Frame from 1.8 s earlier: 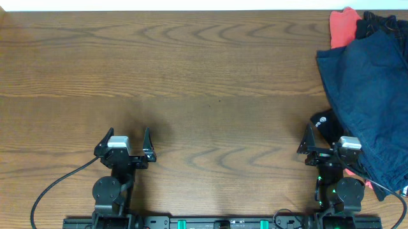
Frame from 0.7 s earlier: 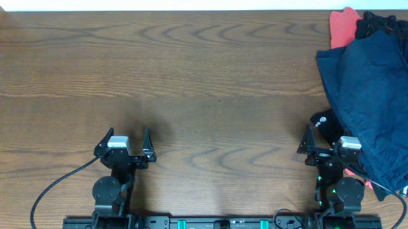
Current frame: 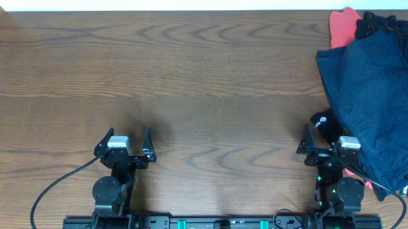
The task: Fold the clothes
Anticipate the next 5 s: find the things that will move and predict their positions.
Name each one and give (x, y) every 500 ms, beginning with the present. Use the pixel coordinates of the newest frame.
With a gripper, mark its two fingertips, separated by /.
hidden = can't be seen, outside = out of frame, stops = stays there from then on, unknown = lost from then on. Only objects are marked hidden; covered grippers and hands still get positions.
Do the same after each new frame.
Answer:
navy blue shorts: (376, 104) (376, 104) (376, 104) (376, 104) (376, 104) (366, 101) (341, 95) (318, 92) (296, 93) (287, 93) (286, 93)
robot's left gripper: (113, 129)/(147, 129) (120, 130)/(152, 130) (120, 130)/(153, 126) (126, 131)/(156, 124) (126, 131)/(156, 124) (126, 131)/(156, 124) (126, 130)/(156, 123) (126, 130)/(156, 123) (146, 129)/(174, 121) (205, 149)/(232, 139) (241, 157)/(252, 151)
robot's right gripper: (307, 125)/(342, 129) (308, 122)/(343, 125) (313, 96)/(348, 101) (321, 93)/(351, 95) (333, 104)/(344, 104) (342, 104)/(342, 104) (288, 59)/(288, 59) (201, 93)/(213, 85) (272, 59)/(302, 56) (318, 71)/(355, 75) (318, 74)/(354, 77)

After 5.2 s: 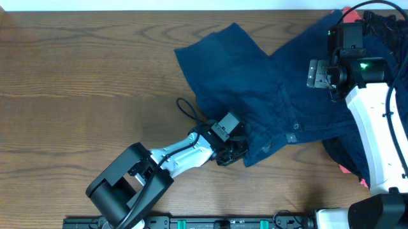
navy blue shorts: (286, 93) (245, 90) (223, 89) (200, 88) (197, 89) (196, 90) (188, 92) (184, 92) stops
robot's left gripper: (243, 154)/(244, 153) (172, 120)/(173, 120) (135, 129)/(155, 107) (198, 150)/(221, 139) (219, 163)/(239, 153) (218, 161)/(219, 161) (149, 157)/(171, 139) (175, 168)/(199, 151) (184, 183)/(204, 161) (185, 180)/(200, 157) (179, 168)/(186, 157)
robot's right gripper: (318, 75)/(354, 79) (326, 78)/(362, 83) (317, 80)/(349, 84) (305, 87)/(335, 90) (304, 89)/(335, 92) (305, 90)/(334, 93) (296, 102)/(321, 107) (277, 107)/(298, 114) (277, 105)/(294, 113) (283, 108)/(299, 118) (282, 107)/(294, 115)

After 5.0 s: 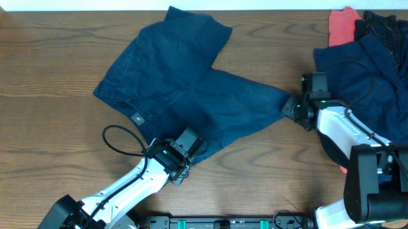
navy blue shorts: (182, 92) (182, 92) (181, 95) (176, 96) (175, 97) (176, 98) (193, 94) (194, 95) (195, 95) (191, 94) (187, 93)
robot's left gripper: (179, 168)/(186, 157) (180, 169)/(180, 168) (167, 170)/(167, 170) (144, 161)/(144, 160) (143, 161)/(143, 160) (150, 164)/(150, 164) (163, 161)/(164, 160) (152, 157)/(152, 157) (131, 130)/(131, 129) (122, 113)/(122, 112) (111, 124)/(121, 100)
robot's right gripper: (282, 107)/(294, 115) (278, 107)/(292, 116) (280, 122)/(299, 124) (270, 132)/(290, 124) (257, 145)/(273, 137) (272, 143)/(272, 143) (303, 112)/(303, 112) (296, 70)/(296, 70) (257, 44)/(257, 44) (241, 35)/(241, 35) (218, 54)/(239, 43)

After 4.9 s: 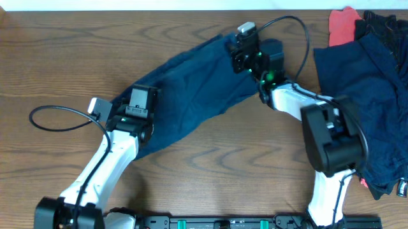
navy blue shorts: (187, 93) (186, 93) (186, 94) (194, 96) (213, 99) (214, 102) (217, 109) (196, 112) (193, 118) (193, 118) (211, 116)
robot's left gripper: (115, 118)/(119, 107) (98, 114)/(117, 89) (123, 140)/(146, 119) (128, 145)/(151, 125) (131, 131)/(155, 114) (147, 122)/(162, 113) (156, 126)/(157, 125) (155, 108)/(156, 107) (155, 107)/(156, 107) (155, 107)/(156, 106) (193, 100)/(194, 99)
robot's right gripper: (224, 46)/(235, 40) (242, 60)/(267, 53) (245, 71)/(261, 67) (257, 87)/(257, 87) (278, 100)/(294, 100) (282, 86)/(299, 85) (250, 91)/(252, 90) (188, 134)/(188, 133) (184, 134)/(186, 133) (251, 110)/(252, 110) (247, 123)/(247, 123)

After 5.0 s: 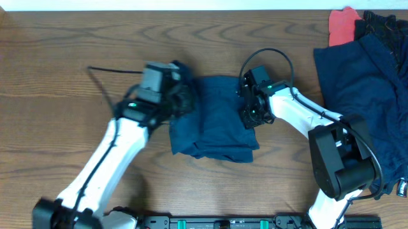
navy blue shorts: (211, 116) (217, 119) (217, 119) (217, 119) (222, 120) (229, 116) (235, 113) (225, 107) (194, 103) (129, 100) (94, 99)
robot's left gripper: (193, 100)/(194, 99) (213, 109)/(238, 105) (171, 99)/(199, 90) (174, 122)/(200, 112) (186, 145)/(212, 136) (172, 75)/(200, 69) (186, 87)/(210, 88) (202, 98)/(203, 99) (121, 78)/(122, 77) (66, 126)/(70, 116) (82, 119)/(100, 95)
robot's right gripper: (247, 123)/(247, 123) (248, 125)/(248, 125) (263, 96)/(264, 95) (236, 132)/(236, 131) (256, 117)/(263, 116) (264, 109)/(276, 106) (260, 103)/(275, 101) (260, 105)/(276, 102) (261, 107)/(277, 104) (262, 108)/(277, 105) (273, 90)/(300, 96)

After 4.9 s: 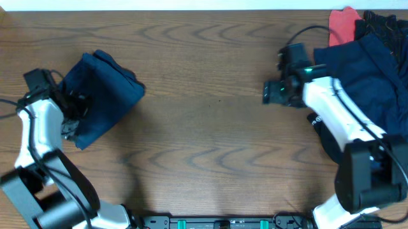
robot's left gripper: (77, 130)/(91, 103) (144, 113)/(175, 109) (133, 122)/(170, 126) (116, 133)/(154, 135) (115, 144)/(153, 146) (115, 148)/(152, 150) (115, 148)/(152, 150) (115, 148)/(152, 150) (92, 151)/(126, 139) (96, 134)/(127, 124) (99, 134)/(130, 125)
robot's right gripper: (266, 96)/(291, 100) (300, 86)/(330, 96) (309, 112)/(345, 117) (307, 155)/(343, 160) (306, 158)/(341, 163) (300, 126)/(337, 122) (295, 129)/(330, 126) stops

